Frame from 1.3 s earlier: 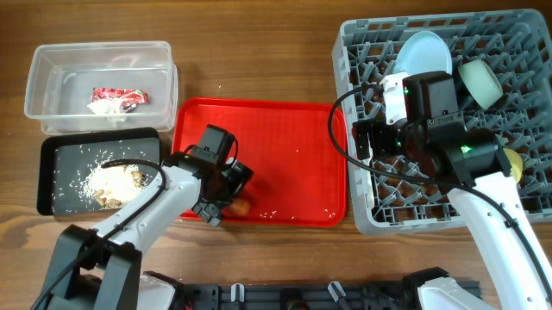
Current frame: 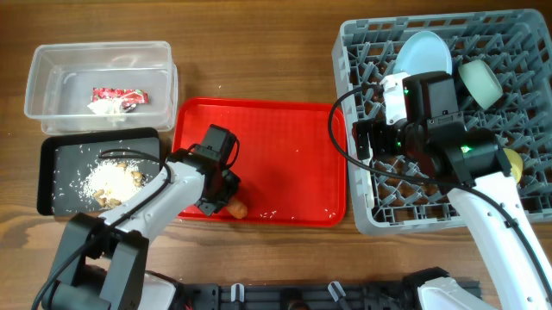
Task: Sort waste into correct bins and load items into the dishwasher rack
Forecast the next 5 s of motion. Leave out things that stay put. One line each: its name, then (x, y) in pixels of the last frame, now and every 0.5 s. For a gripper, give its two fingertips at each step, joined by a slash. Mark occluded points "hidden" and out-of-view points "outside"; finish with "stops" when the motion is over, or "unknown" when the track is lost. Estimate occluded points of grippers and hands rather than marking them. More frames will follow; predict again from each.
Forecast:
orange carrot: (223, 201) (217, 197) (114, 178) (85, 185) hidden (85, 185) stops
robot's left gripper: (222, 202)/(229, 194) (218, 196)/(223, 191) (92, 176)/(94, 169) (81, 189)/(84, 177) (148, 142)/(182, 125) (149, 182)/(197, 174) (122, 229)/(172, 226) (122, 229)/(172, 226) (122, 229)/(172, 226) (122, 229)/(172, 226) (117, 224)/(167, 218)
robot's right gripper: (354, 132)/(400, 120) (354, 132)/(400, 120) (354, 133)/(399, 121) (354, 133)/(399, 121) (348, 106)/(392, 105) (372, 137)/(418, 138) (397, 176)/(444, 180) (410, 180)/(459, 178) (385, 160)/(432, 154) stops

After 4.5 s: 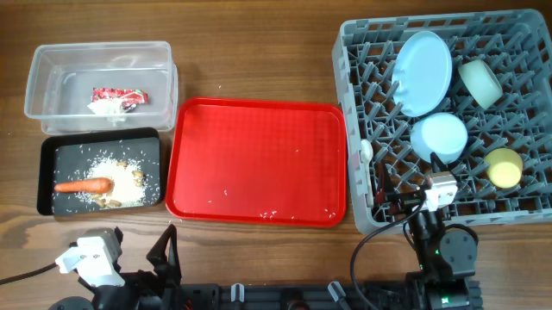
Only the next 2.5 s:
robot's left gripper: (122, 229)/(172, 226) (115, 218)/(165, 211) (140, 163)/(183, 160) (145, 165)/(188, 163) stops

